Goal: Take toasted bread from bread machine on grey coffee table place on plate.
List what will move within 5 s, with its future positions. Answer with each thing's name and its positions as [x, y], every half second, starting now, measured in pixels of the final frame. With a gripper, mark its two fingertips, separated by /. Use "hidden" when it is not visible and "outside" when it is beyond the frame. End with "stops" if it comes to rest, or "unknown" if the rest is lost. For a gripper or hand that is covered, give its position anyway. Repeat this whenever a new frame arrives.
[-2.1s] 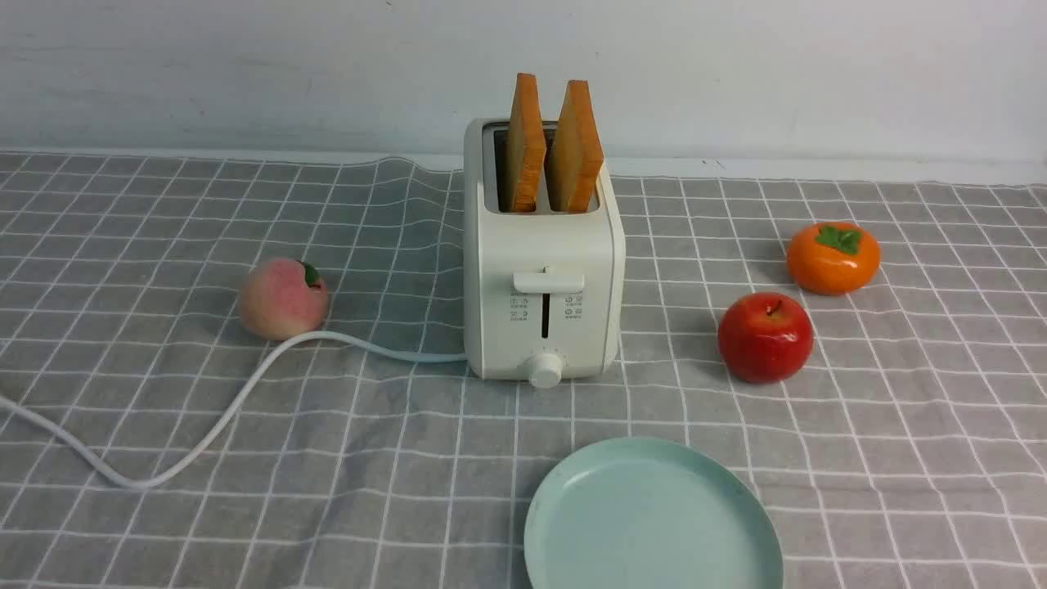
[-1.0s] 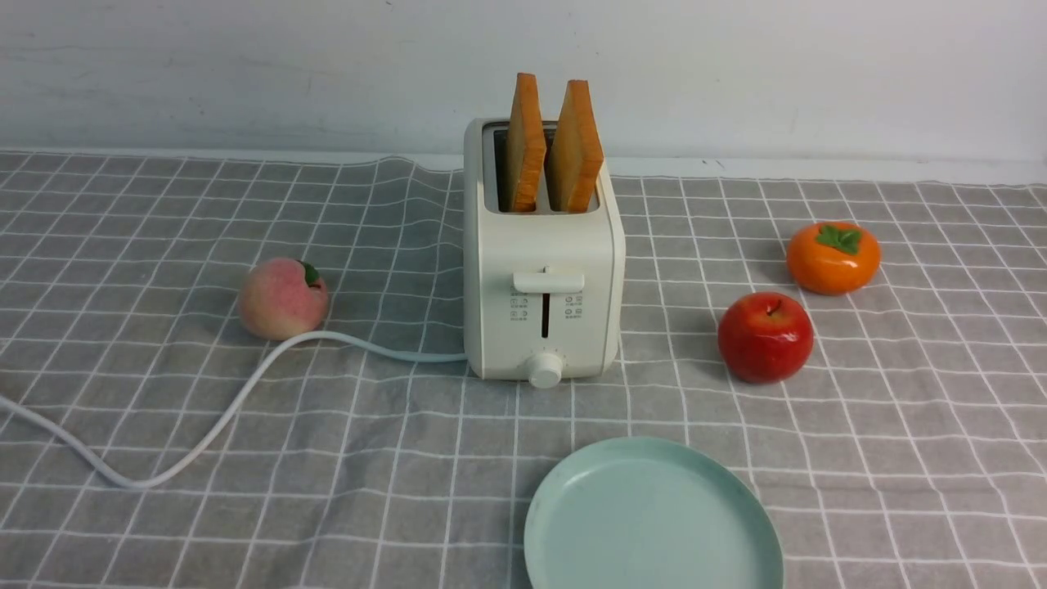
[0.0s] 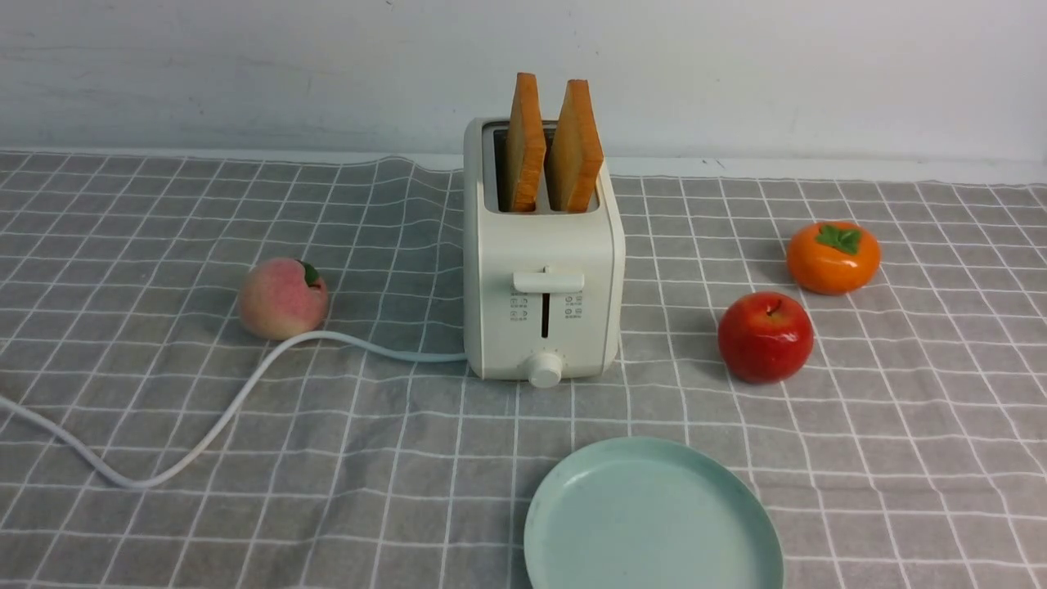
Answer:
toasted bread slice: [574, 159] [574, 159] [574, 159] [574, 159] [574, 159] [641, 109] [717, 205] [671, 472] [640, 520] [653, 535] [653, 535]
robot's left gripper: outside outside [145, 323]/[188, 315] [182, 363]/[223, 352] [192, 373]/[233, 360] [173, 383]/[215, 376] [138, 370]/[182, 372] [167, 369]/[210, 368] [168, 380]/[211, 379] [296, 285]/[336, 287] [477, 123]/[517, 121]
robot's right gripper: outside outside [783, 332]/[816, 334] [596, 119]/[648, 123] [563, 133]/[609, 136] [597, 112]/[604, 113] [878, 51]/[886, 52] [644, 453]/[649, 455] [668, 461]/[710, 470] [760, 298]/[827, 273] [861, 340]/[920, 290]

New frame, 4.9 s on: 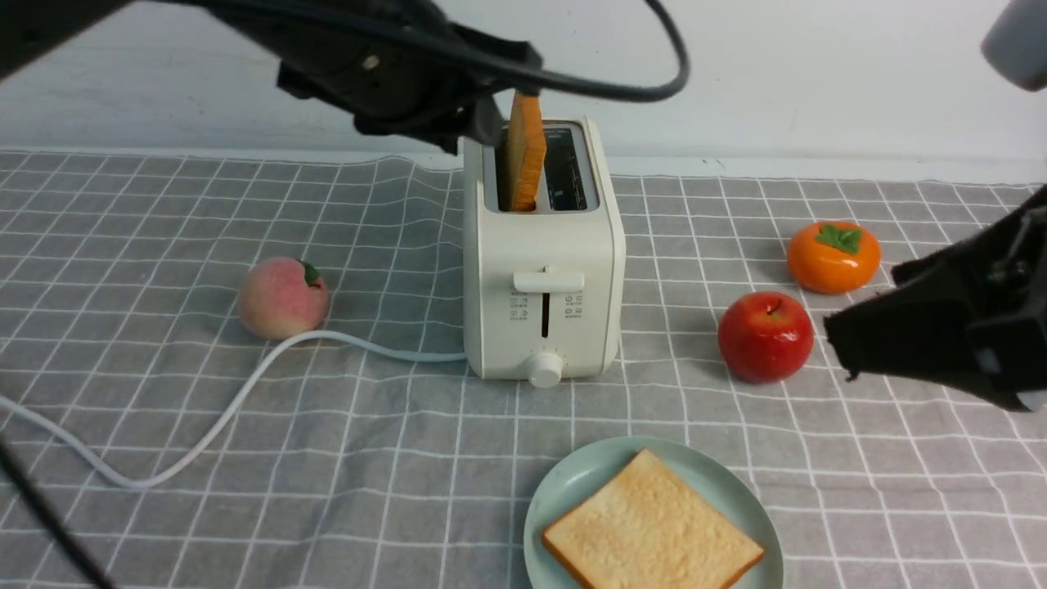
toasted bread slice: [525, 154] [525, 154] [525, 148] [431, 92] [379, 174] [582, 462] [672, 506] [627, 517] [612, 520] stops
robot's left gripper: [461, 135]/[500, 134] [504, 139]/[547, 133] [508, 150]/[566, 150] [483, 28]/[497, 28] outside [591, 486]/[603, 494] [610, 491]/[621, 489] [511, 446]/[575, 435] [326, 256]/[375, 264] outside [270, 549]/[270, 549]
robot's right gripper: [835, 340]/[894, 294] [1006, 349]/outside [1028, 385]/outside [1023, 369]/outside [1005, 271]/outside [913, 286]/[977, 242] [919, 347]/[977, 298] [928, 377]/[985, 325] [964, 485]/[1000, 469] outside outside

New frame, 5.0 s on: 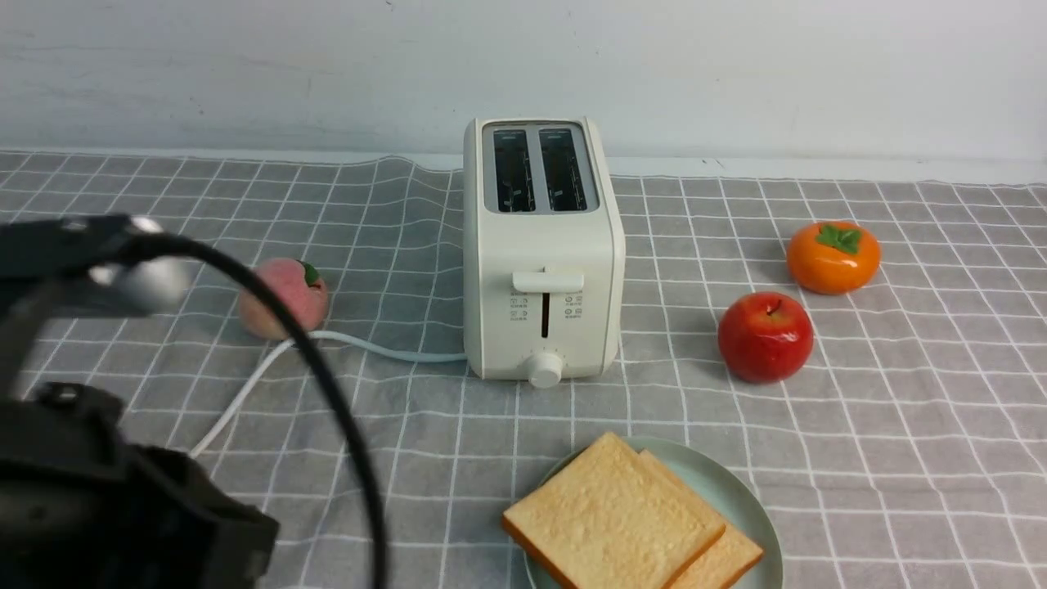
robot's left gripper: [270, 549]/[270, 549] outside outside outside outside outside stops

